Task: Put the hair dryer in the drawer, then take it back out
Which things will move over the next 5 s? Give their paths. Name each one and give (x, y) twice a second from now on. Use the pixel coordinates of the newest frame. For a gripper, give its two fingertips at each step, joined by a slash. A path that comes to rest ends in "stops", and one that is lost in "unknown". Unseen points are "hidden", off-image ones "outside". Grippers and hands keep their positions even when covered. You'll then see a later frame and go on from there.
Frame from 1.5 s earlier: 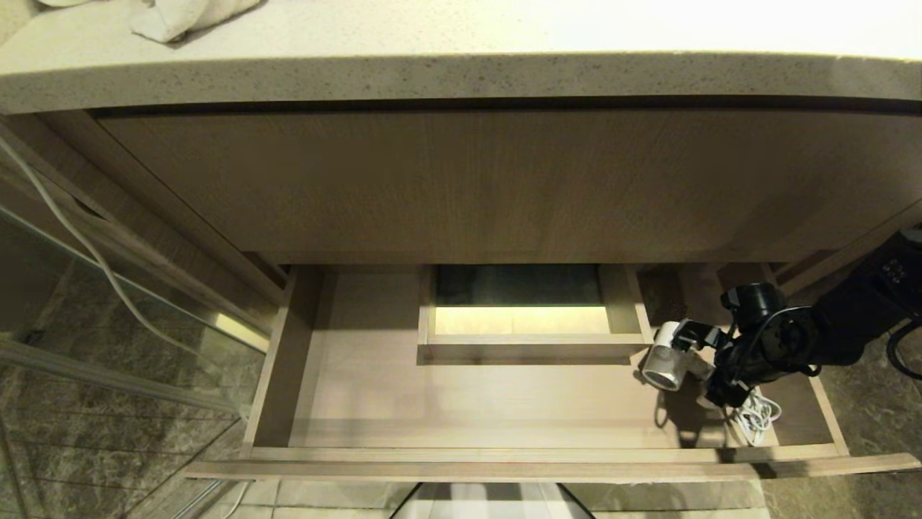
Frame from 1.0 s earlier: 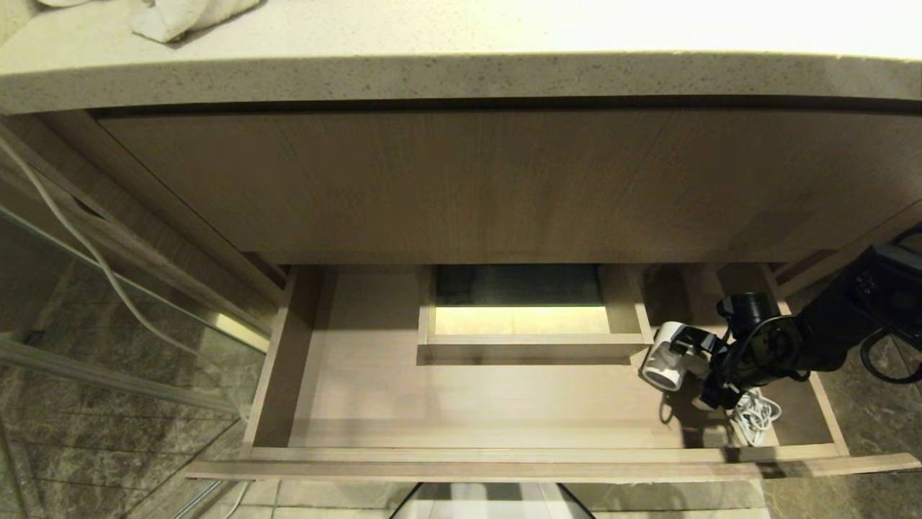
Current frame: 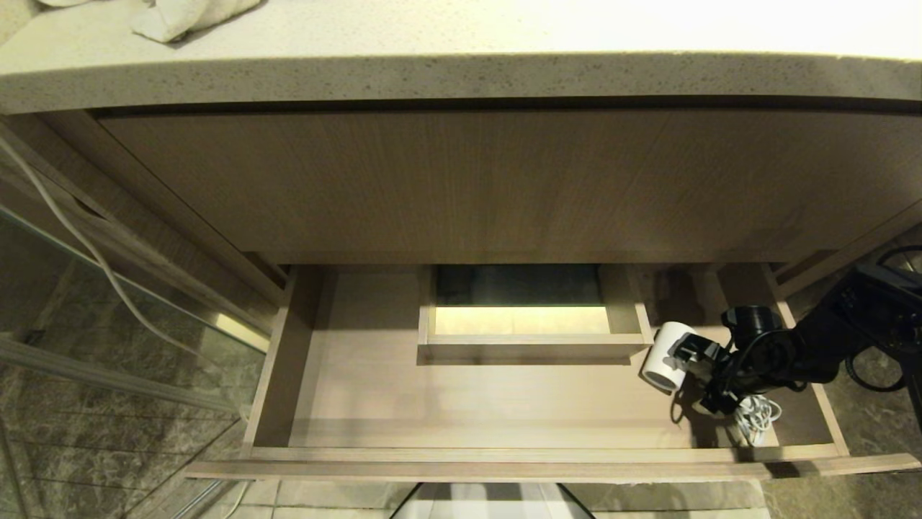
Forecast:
robot's right gripper: (702, 412)/(729, 374) (707, 411)/(733, 372) (724, 398)/(752, 358) (730, 404)/(758, 362) (744, 422)/(771, 379) (736, 420)/(762, 377) (709, 415)/(729, 370) (697, 414)/(713, 371) (693, 416)/(711, 375) (702, 397)/(712, 376) (713, 364)/(713, 363)

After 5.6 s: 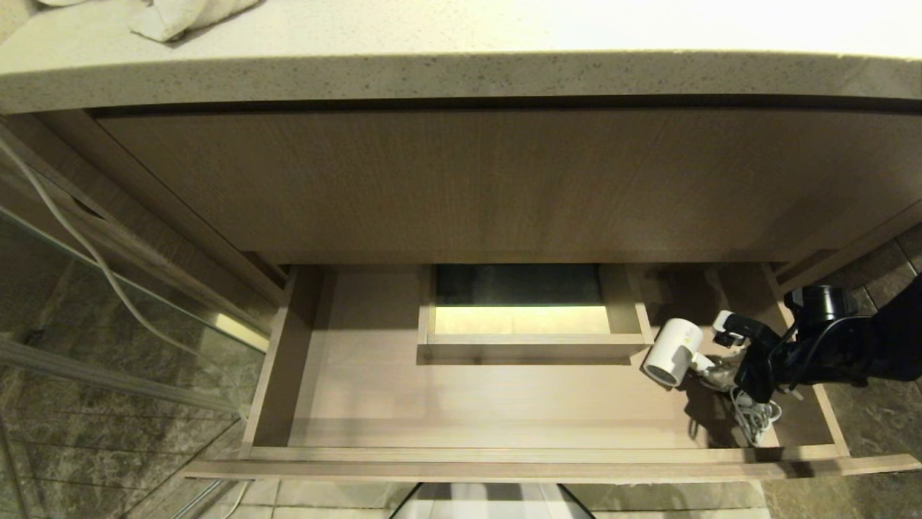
robot's right gripper: (716, 379)/(725, 363) (705, 408)/(721, 377) (692, 405)/(710, 367) (681, 407)/(700, 368) (686, 389)/(695, 373) (698, 364)/(699, 363) (706, 357)/(707, 356) (705, 364)/(710, 354) (693, 372)/(710, 343) (686, 368)/(708, 333) (683, 372)/(707, 335)

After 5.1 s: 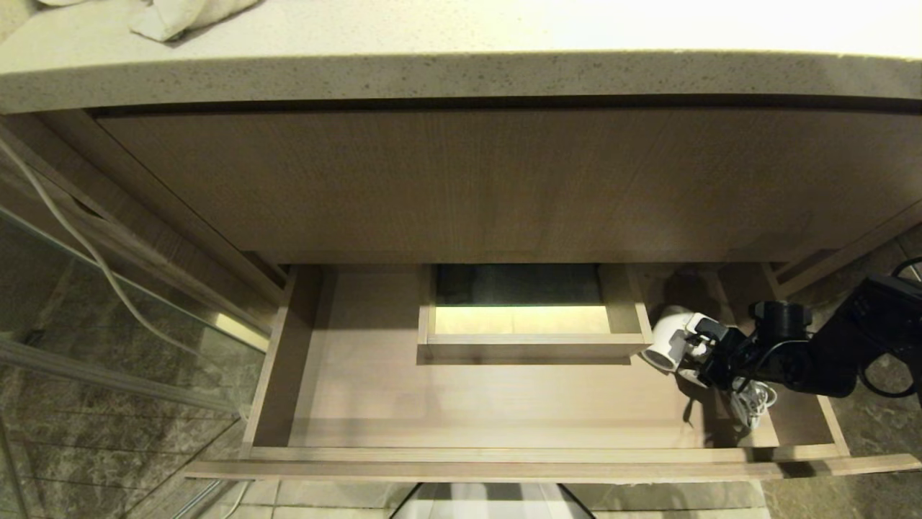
white hair dryer: (690, 355) (690, 355) (690, 355) (695, 343) (702, 333) (713, 323) (729, 312) (748, 306) (783, 306) (810, 307) (819, 310)
robot's right gripper: (683, 373)/(707, 337) (680, 373)/(706, 337) (685, 367)/(700, 346) (689, 354)/(700, 339) (696, 342)/(707, 328) (706, 332)/(718, 317) (722, 325)/(734, 308) (742, 310)/(756, 293) (775, 319)/(790, 300) (797, 322)/(814, 302) (806, 321)/(824, 301)

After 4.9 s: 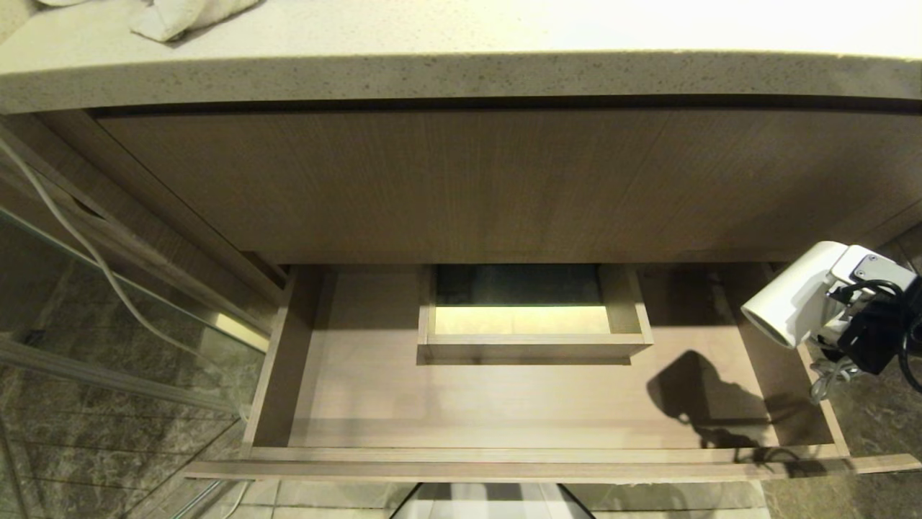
white hair dryer: (815, 310) (842, 314) (864, 319) (878, 322) (886, 327) (883, 330) (885, 331) (894, 335) stops
robot's right gripper: (804, 321)/(821, 301) (828, 325)/(848, 303) (848, 329)/(871, 306) (863, 331)/(889, 307) (872, 335)/(899, 311) (873, 341)/(901, 318) (879, 345)/(908, 322) (888, 343)/(918, 319) (888, 346)/(919, 322) (891, 347)/(921, 323) (894, 344)/outside

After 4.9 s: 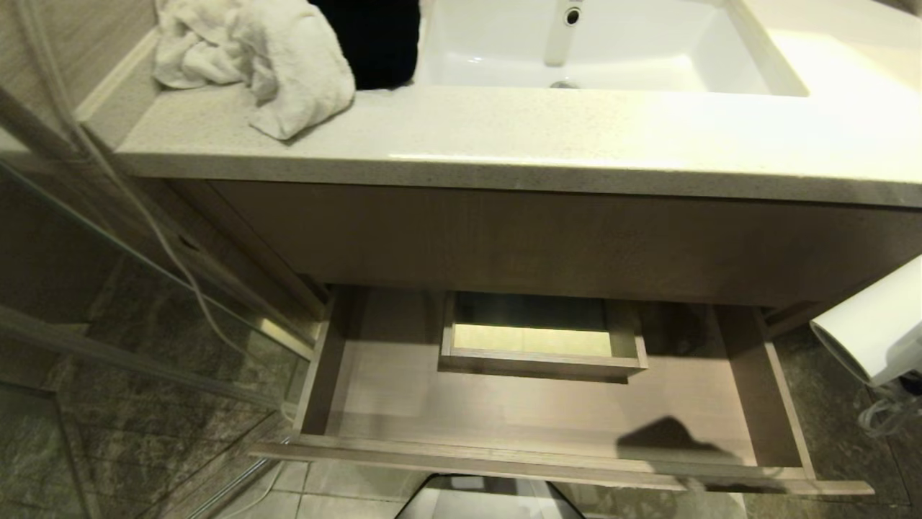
white hair dryer: (897, 336) (901, 338) (904, 341) (908, 343) (910, 345) (911, 346) (913, 343) (914, 339) (917, 334) (920, 315) (921, 280)
robot's right gripper: (894, 344)/outside (900, 345)/outside (906, 343)/outside (907, 348)/outside (907, 348)/outside (908, 349)/outside (912, 345)/outside (915, 344)/outside outside outside outside

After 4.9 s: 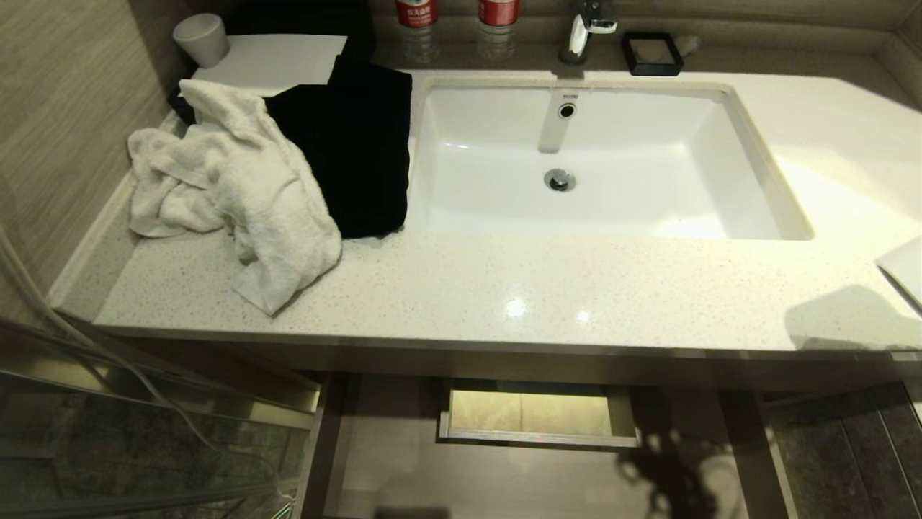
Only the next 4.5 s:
white hair dryer: (921, 285) (919, 272) (910, 252) (900, 229) (892, 215) (890, 212) (890, 212) (889, 210) (887, 202) (859, 169)
robot's right gripper: outside outside outside (919, 251)/outside (883, 257)/outside outside outside outside outside outside

